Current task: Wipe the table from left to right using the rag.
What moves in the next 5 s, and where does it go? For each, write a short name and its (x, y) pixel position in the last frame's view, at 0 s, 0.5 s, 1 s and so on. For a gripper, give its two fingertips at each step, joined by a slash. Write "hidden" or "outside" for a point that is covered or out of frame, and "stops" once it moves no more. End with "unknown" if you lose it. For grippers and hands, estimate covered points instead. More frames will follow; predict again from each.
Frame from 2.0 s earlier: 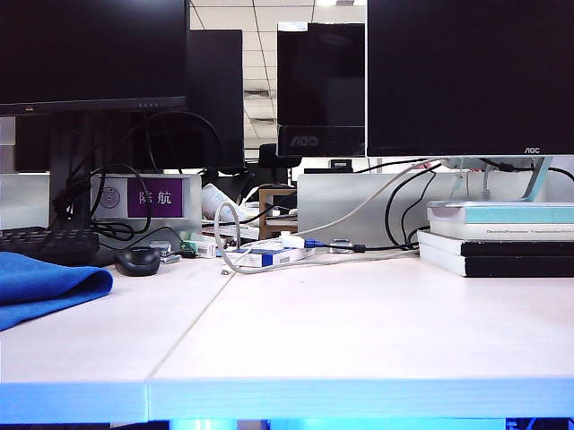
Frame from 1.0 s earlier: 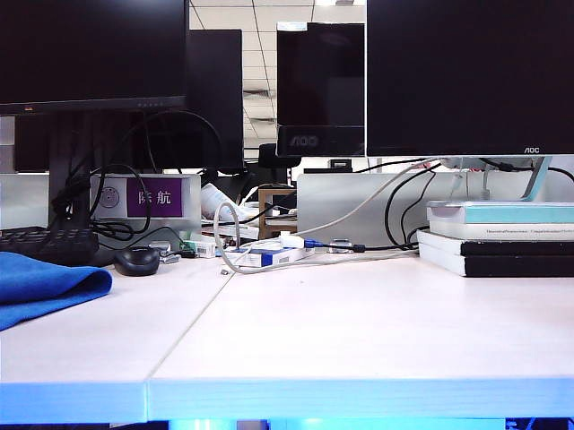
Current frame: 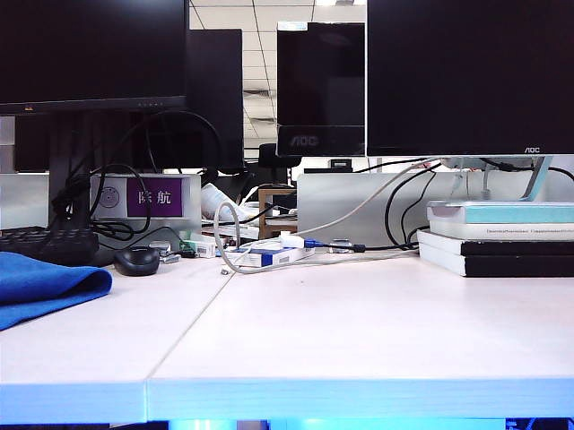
blue rag: (18, 290) (18, 290) (18, 290) (18, 290) (18, 290) (15, 292) (57, 299) (143, 312) (176, 316) (239, 319) (290, 318)
robot's left gripper: outside outside outside outside/(4, 159) outside/(31, 287) (16, 307)/(21, 307) (76, 314)/(80, 315) (179, 328)/(182, 328) (237, 337)/(241, 336) (281, 330)/(285, 330) (338, 330)/(343, 330)

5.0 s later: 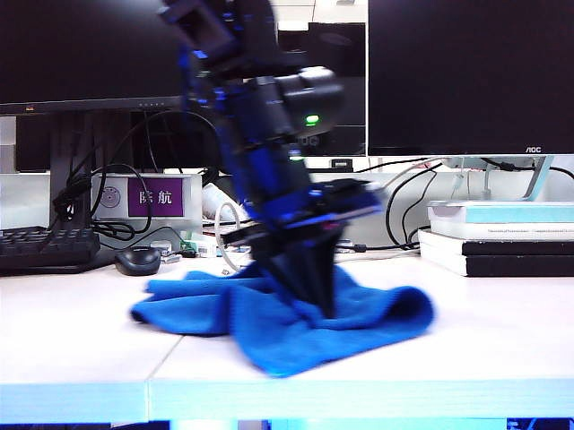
blue rag: (285, 318) (359, 322) (430, 326) (504, 328) (536, 325) (552, 322) (556, 323) (562, 324) (569, 325) (568, 324) (562, 314)
robot's left gripper: (332, 329)/(337, 329) (401, 340)/(407, 340) (458, 337)/(464, 337) (561, 349)/(568, 349) outside outside outside outside outside outside outside

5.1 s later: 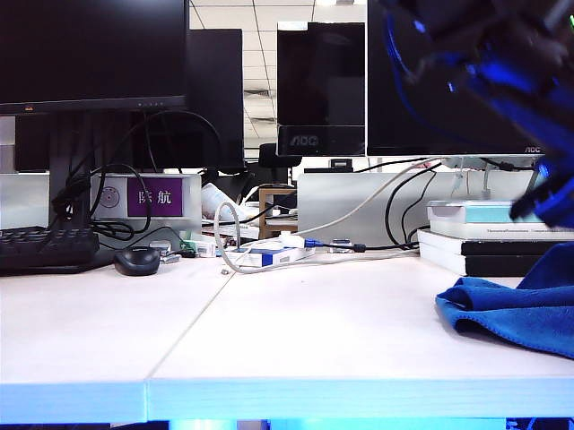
blue rag: (561, 312) (561, 302) (558, 280) (547, 290) (536, 300) (529, 306) stops
robot's right gripper: outside outside outside outside outside outside outside (520, 160)/(520, 160) outside stops

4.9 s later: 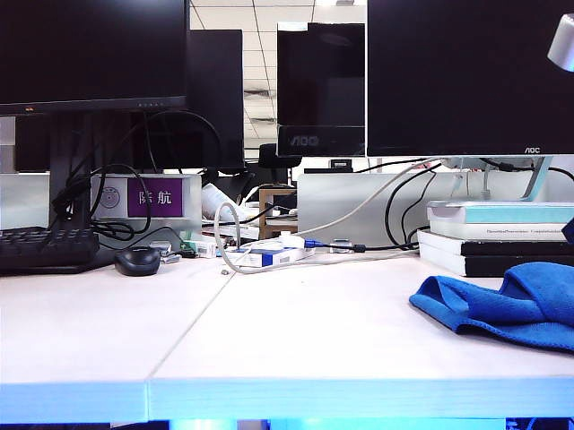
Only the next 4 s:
robot's left gripper: outside (152, 88)/(154, 86) (3, 96)/(6, 94) outside outside outside stops

